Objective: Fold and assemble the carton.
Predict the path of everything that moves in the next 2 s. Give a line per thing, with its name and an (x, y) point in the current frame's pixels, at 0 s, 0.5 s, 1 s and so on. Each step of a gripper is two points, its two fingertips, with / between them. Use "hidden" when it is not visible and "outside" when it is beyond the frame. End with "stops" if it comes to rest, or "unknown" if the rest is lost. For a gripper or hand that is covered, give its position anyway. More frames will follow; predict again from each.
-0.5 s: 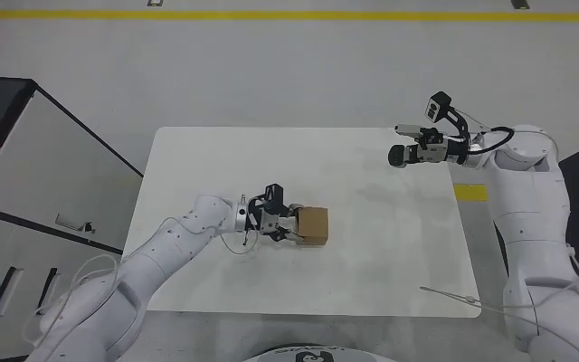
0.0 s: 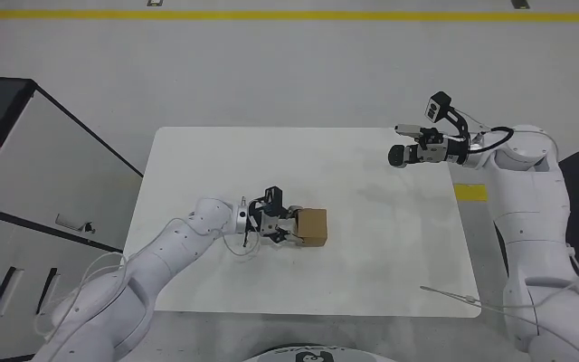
robot's left gripper: (304, 213)/(304, 239) (302, 210)/(302, 242) (295, 197)/(295, 244) (278, 188)/(279, 239) (257, 184)/(259, 240)

